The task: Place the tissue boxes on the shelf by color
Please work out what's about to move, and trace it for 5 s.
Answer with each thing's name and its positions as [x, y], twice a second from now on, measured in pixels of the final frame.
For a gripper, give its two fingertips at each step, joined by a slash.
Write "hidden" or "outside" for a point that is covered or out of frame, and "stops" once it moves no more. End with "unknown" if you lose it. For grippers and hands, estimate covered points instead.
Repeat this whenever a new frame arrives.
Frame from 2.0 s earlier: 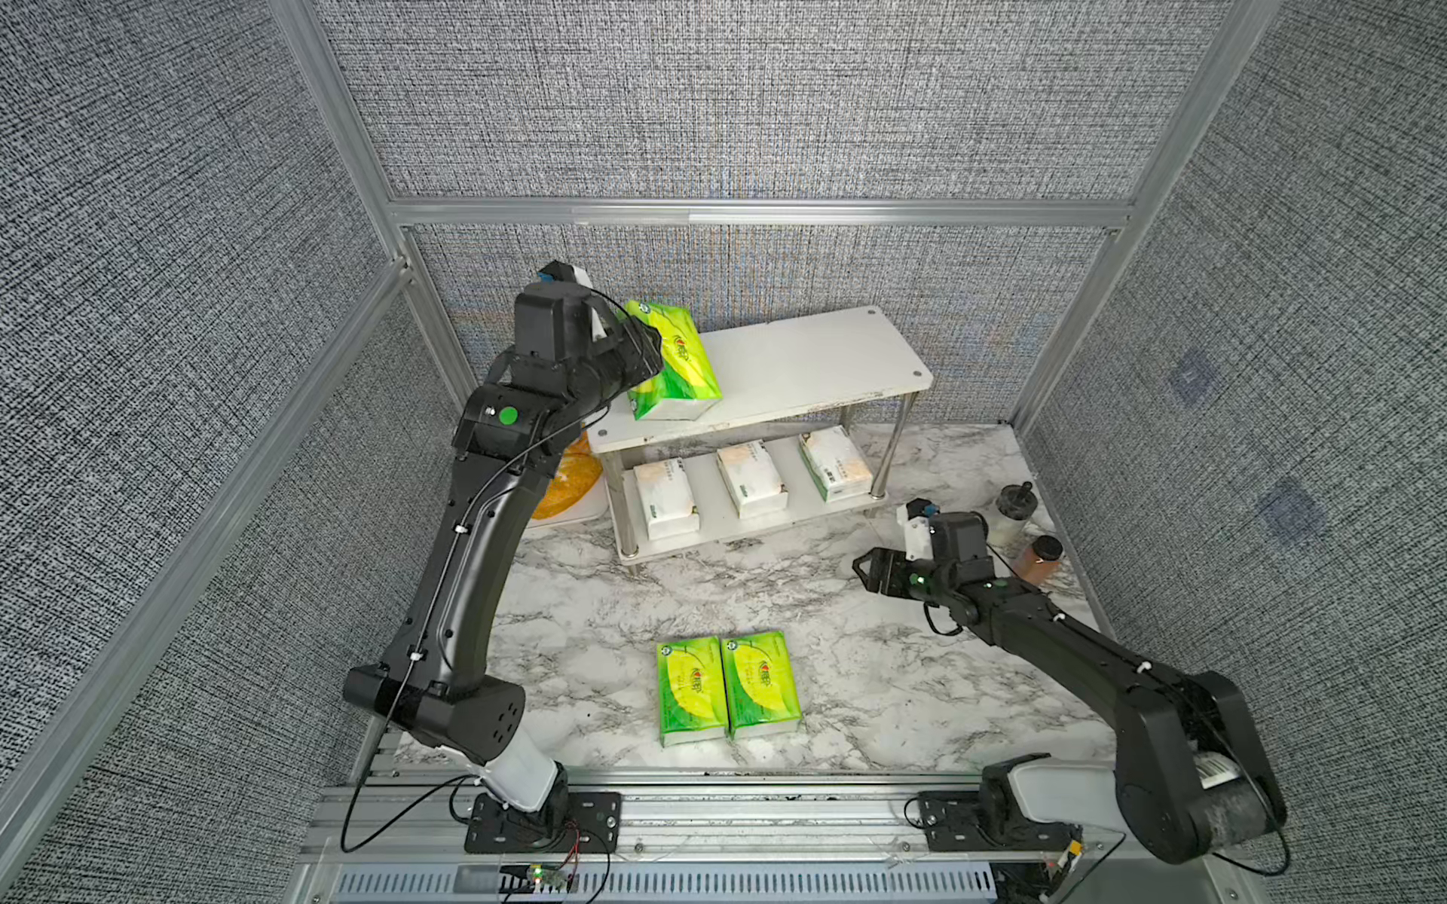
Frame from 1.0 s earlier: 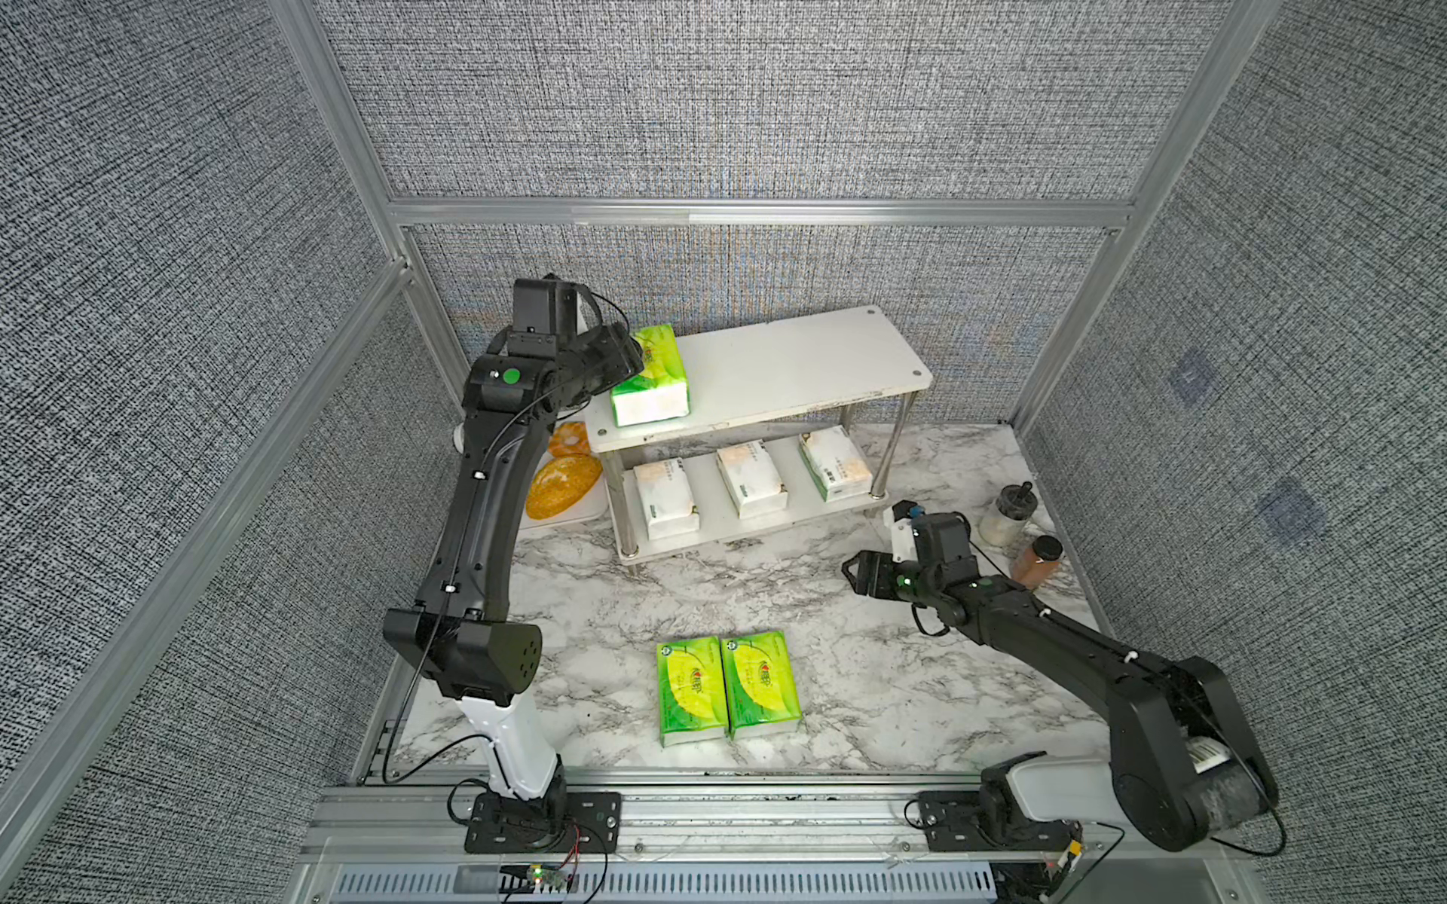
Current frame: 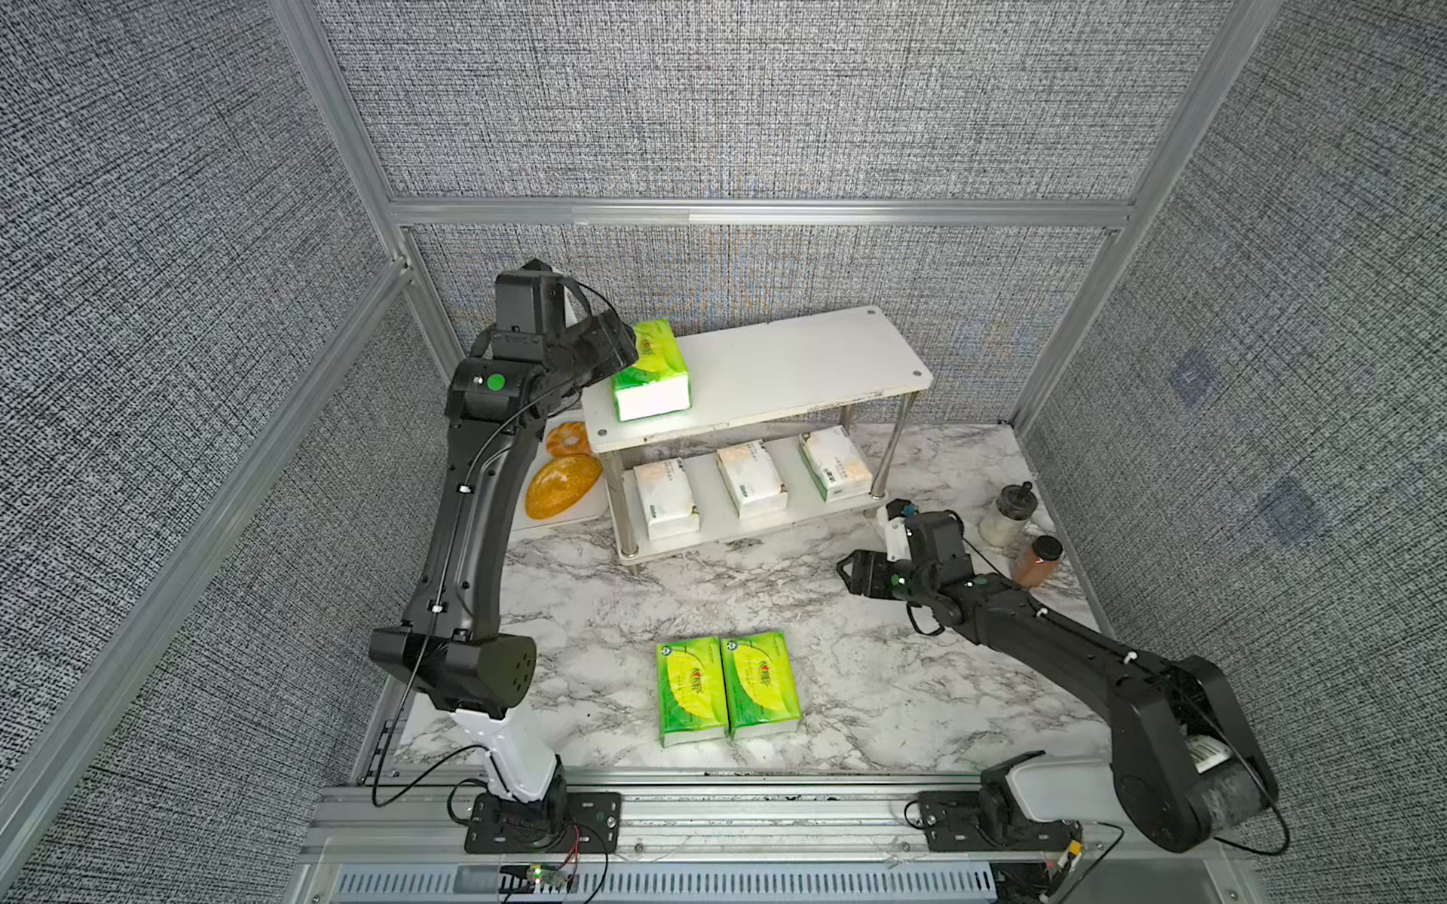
green tissue pack: [760, 683] [760, 683] [761, 681] [763, 676] [775, 659] [791, 633] stops
robot's left gripper: [591, 355]/[632, 333] [596, 449]/[649, 443] [629, 581]/[677, 585] [669, 596]/[715, 602] [706, 601]/[752, 609] [722, 584]/[769, 588] [744, 617]/[787, 617] [748, 631]/[779, 629] stops
robot's right gripper: [837, 566]/[874, 570] [816, 581]/[851, 580] [795, 626]/[828, 625] [766, 665]/[796, 661] [786, 635]/[807, 634] [793, 597]/[831, 590] [809, 605]/[846, 606] [805, 621]/[839, 622] [789, 638]/[823, 640] [785, 644]/[819, 648] [783, 644]/[808, 647]

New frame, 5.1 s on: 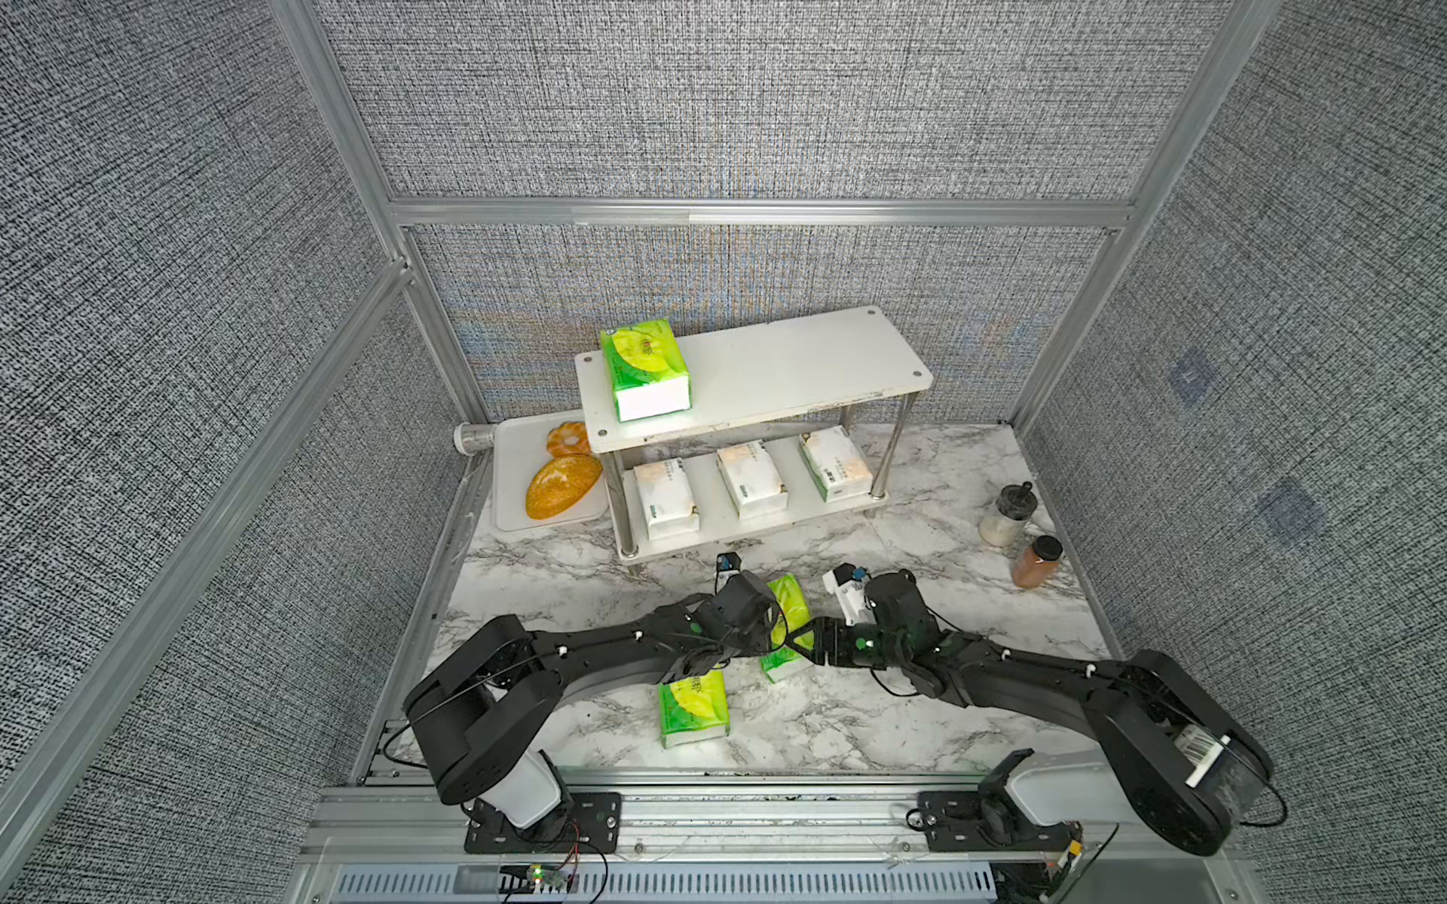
green tissue pack: [782, 628] [792, 587] [805, 536] [796, 450] [769, 347] [762, 325] [767, 335] [772, 340] stops
robot's left gripper: [741, 630]/[769, 628] [713, 594]/[756, 592] [654, 617]/[699, 614] [659, 613]/[703, 612] [665, 609]/[709, 608] stops
robot's right gripper: [786, 640]/[809, 643] [802, 607]/[822, 608] [814, 555]/[833, 552] [807, 481]/[823, 476] [773, 360]/[792, 360] [765, 348]/[789, 353] [767, 349]/[796, 357] [775, 346]/[811, 354] stops

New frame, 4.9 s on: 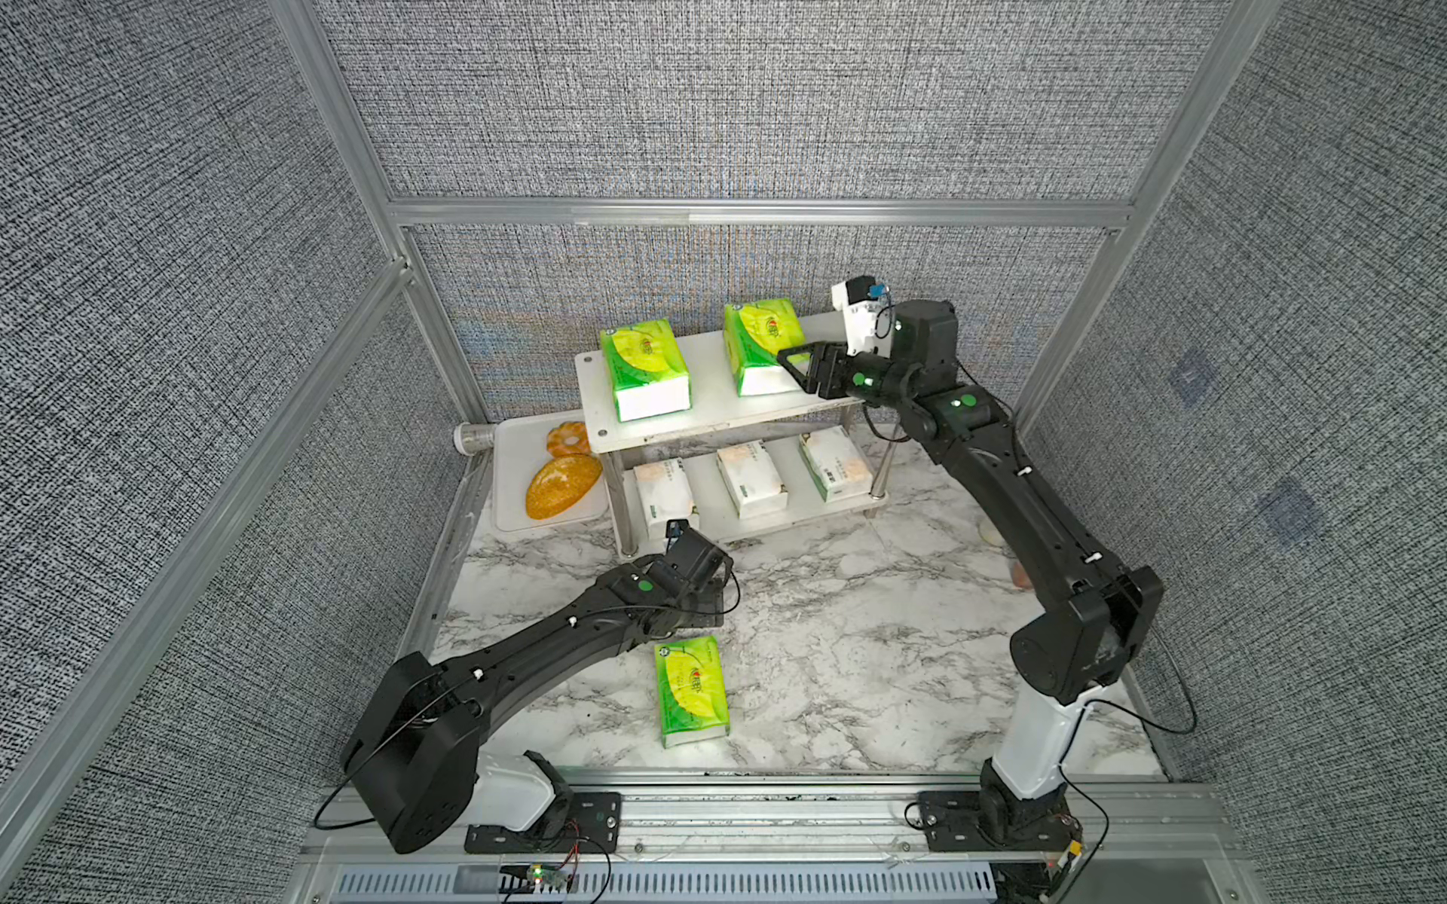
green tissue pack: [692, 689] [692, 689] [692, 689] [692, 689] [692, 689] [692, 689] [692, 689] [692, 689] [726, 680] [785, 649] [803, 631]
robot's left gripper: [671, 601]/[715, 600] [671, 601]/[715, 599] [669, 598]/[714, 596] [668, 598]/[713, 596] [666, 597]/[711, 596] [666, 594]/[711, 593] [661, 593]/[706, 592] [641, 658]/[687, 657] [688, 676]/[723, 671] [760, 637]/[789, 629] [767, 605]/[800, 595]
robot's right gripper: [780, 354]/[804, 353] [780, 353]/[803, 352] [773, 348]/[803, 349] [766, 327]/[798, 333] [768, 337]/[793, 342] [770, 334]/[801, 340] [801, 341]/[837, 348] [794, 499]/[832, 488] [761, 617]/[797, 606] [798, 620]/[835, 619] [811, 614]/[847, 618]

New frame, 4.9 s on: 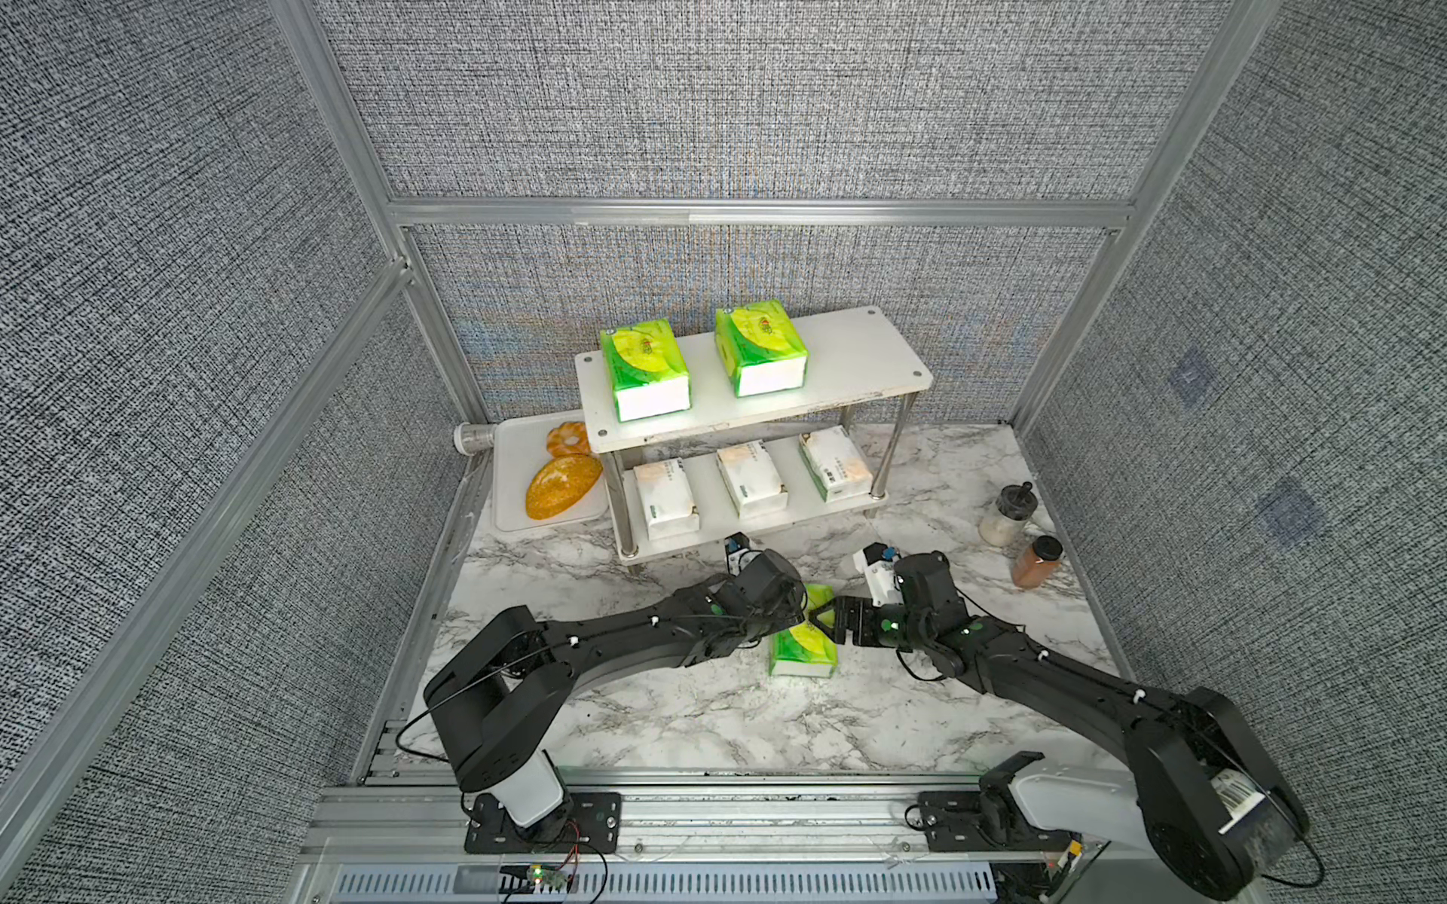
green tissue pack: [803, 631] [803, 631] [794, 629] [789, 628] [791, 608] [797, 557] [810, 455] [866, 340] [871, 312] [874, 320] [871, 336]
robot's left gripper: [766, 611]/[798, 599] [768, 618]/[796, 613] [757, 625]/[780, 620] [749, 627]/[771, 621] [737, 628]/[771, 620] [690, 604]/[736, 603] [658, 625]/[704, 623] stops
robot's right gripper: [810, 616]/[846, 619] [814, 616]/[848, 622] [797, 628]/[831, 633] [790, 631]/[822, 640] [796, 618]/[816, 625] [801, 562]/[824, 563] [813, 463]/[840, 458] [888, 324]/[920, 327] [873, 314]/[902, 319] [873, 323]/[906, 330] [874, 327]/[914, 337]

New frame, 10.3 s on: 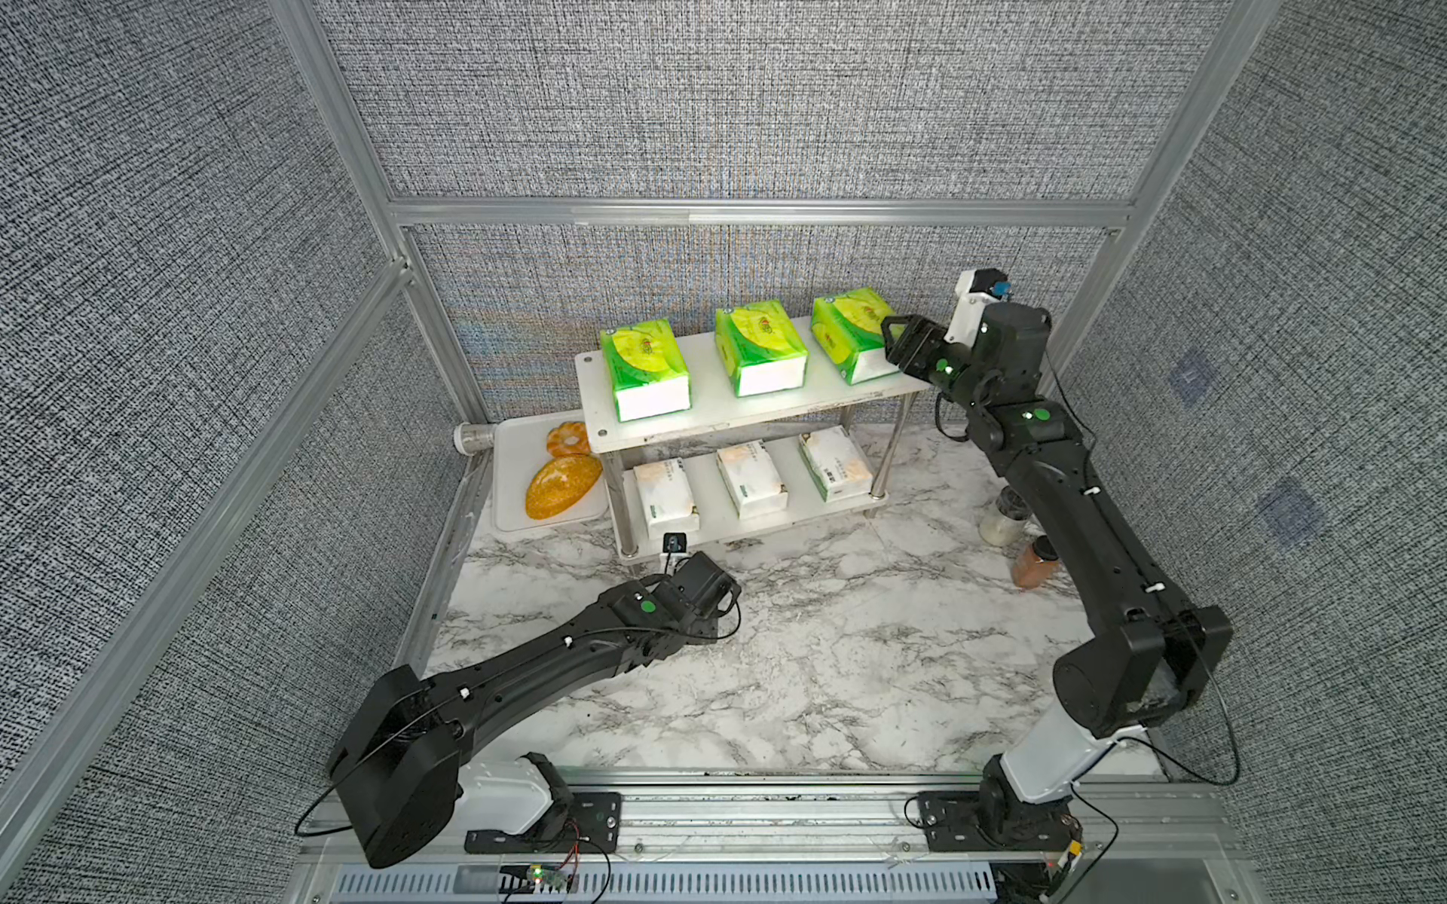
robot's left gripper: [659, 612]/[704, 612] [658, 612]/[704, 612] [658, 612]/[704, 612] [659, 610]/[705, 610] [658, 610]/[704, 610] [658, 609]/[704, 609] [648, 599]/[695, 598] [620, 591]/[681, 592] [561, 578]/[625, 575] [521, 567]/[580, 559] [530, 544]/[585, 540]
robot's right gripper: [886, 320]/[920, 334] [873, 323]/[906, 338] [883, 327]/[909, 339] [887, 322]/[913, 334] [880, 319]/[909, 332] [890, 308]/[927, 327] [902, 352]/[953, 367] [855, 513]/[908, 510] [868, 549]/[923, 546] [893, 564]/[952, 562] [920, 568]/[980, 570]

